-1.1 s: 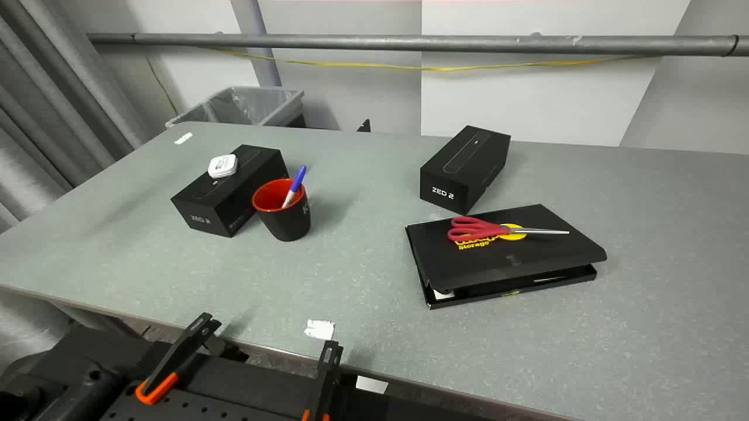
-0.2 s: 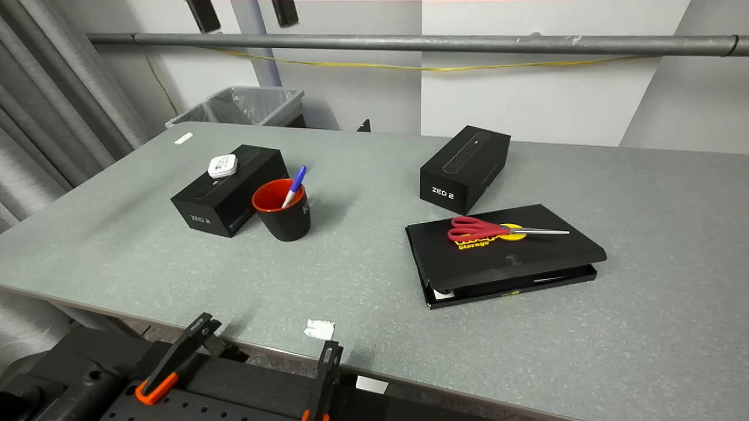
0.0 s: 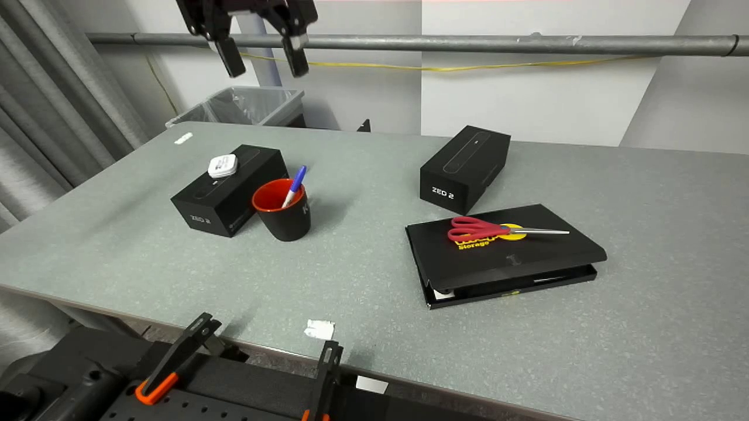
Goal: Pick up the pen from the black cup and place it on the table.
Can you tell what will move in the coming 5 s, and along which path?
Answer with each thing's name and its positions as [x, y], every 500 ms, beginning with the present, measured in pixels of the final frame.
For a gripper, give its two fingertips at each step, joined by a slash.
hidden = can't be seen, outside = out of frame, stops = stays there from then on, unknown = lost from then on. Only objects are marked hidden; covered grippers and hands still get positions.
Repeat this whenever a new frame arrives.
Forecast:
gripper: [301, 70]/[242, 72] [303, 90]/[248, 90] [303, 105]/[254, 104] [311, 143]/[272, 142] [321, 151]/[290, 151] [319, 159]/[291, 158] [320, 169]/[293, 166] [312, 171]/[288, 161] [310, 180]/[290, 168] [306, 181]/[299, 177] [303, 171]/[299, 167]

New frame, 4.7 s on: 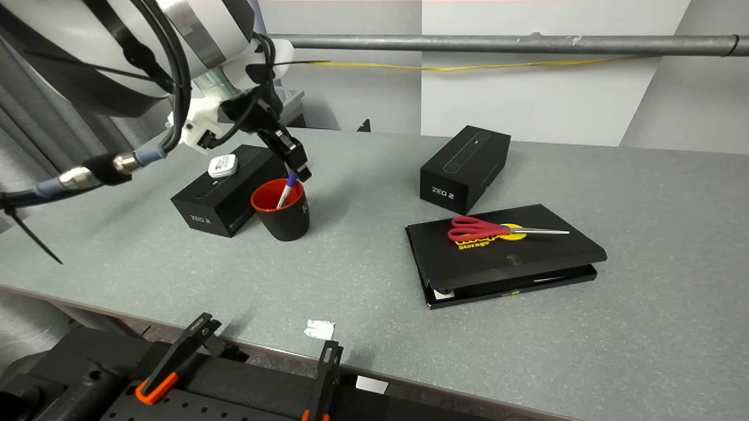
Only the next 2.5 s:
white marker pen with blue cap: [282, 199] [293, 168] [340, 162] [363, 185] [377, 204] [385, 212]
gripper: [304, 177]/[300, 174] [311, 154]/[308, 150] [368, 141]/[364, 138] [401, 174]/[397, 173] [386, 180]/[381, 178] [400, 165]/[382, 159]

